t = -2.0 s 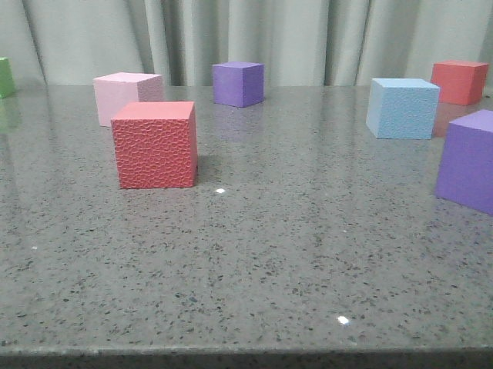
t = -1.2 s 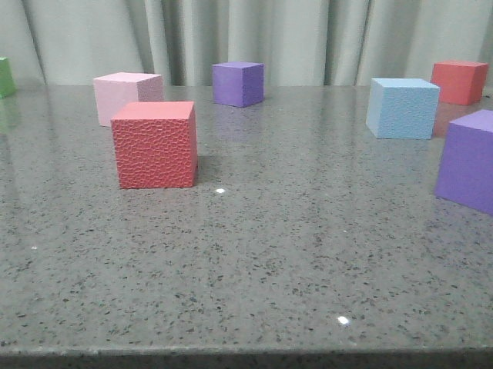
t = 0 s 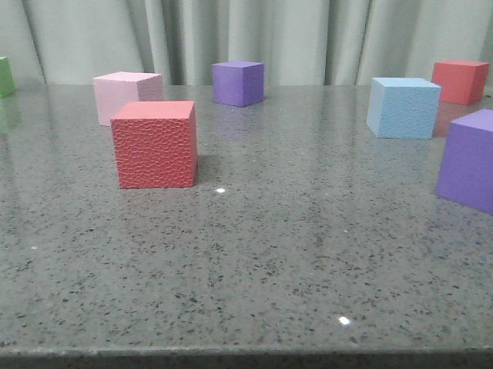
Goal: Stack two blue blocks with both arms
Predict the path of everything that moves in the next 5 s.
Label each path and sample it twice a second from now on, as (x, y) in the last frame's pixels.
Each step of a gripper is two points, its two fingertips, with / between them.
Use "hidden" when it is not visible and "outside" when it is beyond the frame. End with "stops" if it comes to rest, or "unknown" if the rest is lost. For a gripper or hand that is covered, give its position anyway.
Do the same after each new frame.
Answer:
light blue foam block: (403, 108) (403, 108) (403, 108) (403, 108) (404, 108) (404, 108) (394, 97) (378, 80) (300, 61) (250, 83) (236, 104)
robot's right gripper: outside outside outside outside (408, 14)/(466, 25) (370, 70)/(422, 78) (373, 94)/(419, 100) (360, 78)/(401, 84) (269, 39)/(310, 48) (222, 57)/(262, 71) (216, 69)/(258, 84)

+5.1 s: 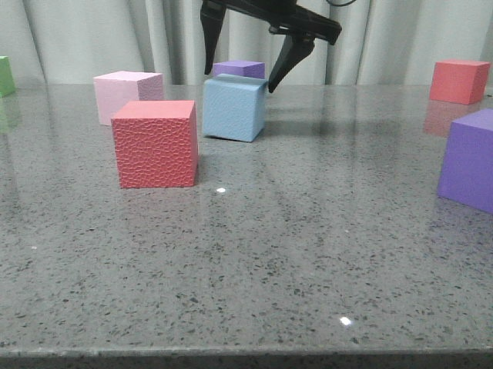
light blue foam block: hidden hidden hidden hidden hidden hidden hidden (61, 7) (191, 8) (217, 33) (224, 45)
robot's left gripper: outside outside outside outside outside outside outside outside outside (197, 2)/outside (201, 11)/(234, 2)
robot's right gripper: (214, 68)/(260, 84) (213, 51)/(262, 69) outside outside outside stops

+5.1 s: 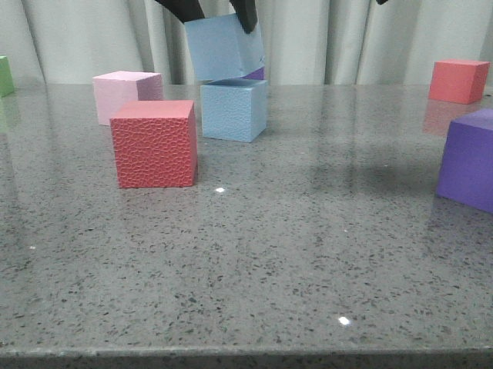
light blue foam block: (225, 47) (234, 56) stops
robot's left gripper: (201, 11)/(234, 2) (199, 11)/outside outside outside outside outside outside outside outside outside outside

